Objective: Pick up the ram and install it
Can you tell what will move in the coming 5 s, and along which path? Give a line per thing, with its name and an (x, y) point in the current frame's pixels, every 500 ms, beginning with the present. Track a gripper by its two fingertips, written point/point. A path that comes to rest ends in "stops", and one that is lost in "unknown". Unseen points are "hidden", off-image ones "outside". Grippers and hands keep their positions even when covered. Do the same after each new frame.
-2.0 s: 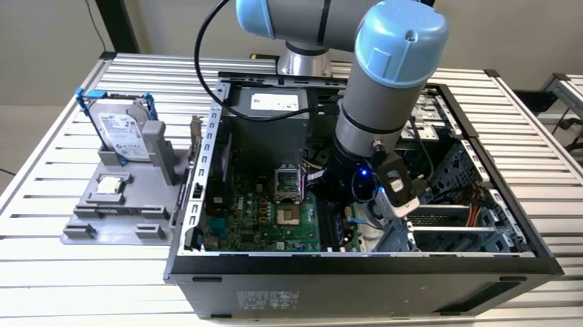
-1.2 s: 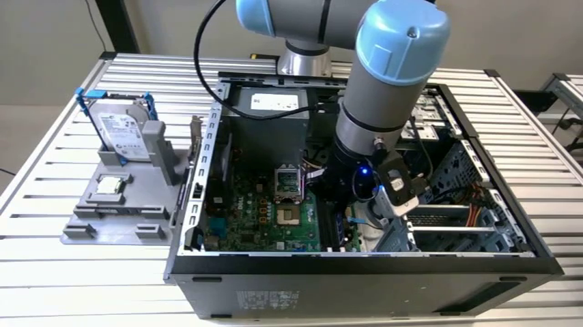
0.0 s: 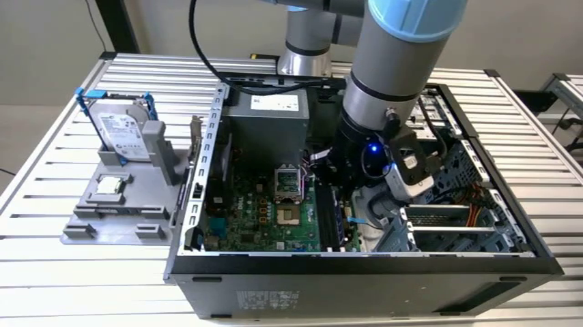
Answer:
gripper: (370, 193)/(317, 191) (343, 195)/(343, 195) (343, 194)/(343, 194) stops

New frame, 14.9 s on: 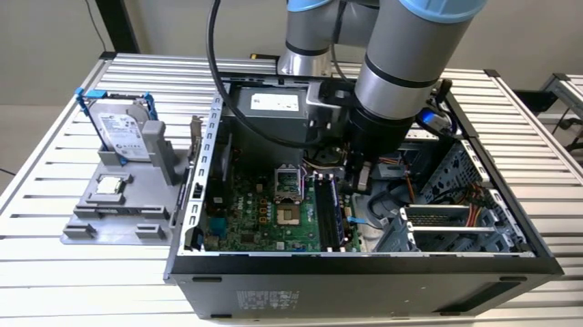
gripper: (347, 191)/(347, 191) (347, 191)/(347, 191) (347, 191)/(347, 191) (347, 191)/(347, 191) (346, 191)/(346, 191) (345, 194)/(345, 194) (343, 196)/(343, 196) (342, 198)/(342, 198) (342, 199)/(342, 199) (341, 202)/(341, 202) (339, 205)/(339, 205)

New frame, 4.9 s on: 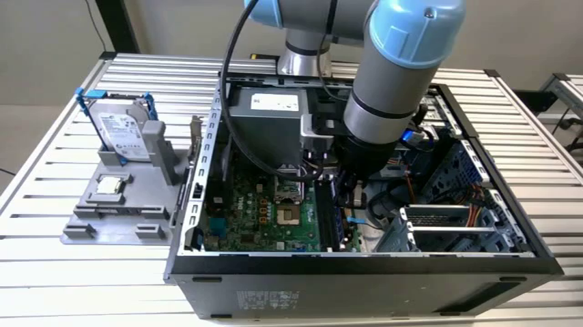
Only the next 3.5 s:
gripper: (340, 204)/(340, 204) (339, 205)/(339, 205) (341, 201)/(341, 201) (343, 195)/(343, 195) (345, 188)/(345, 188) (348, 181)/(348, 181) (350, 174)/(350, 174) (352, 169)/(352, 169)

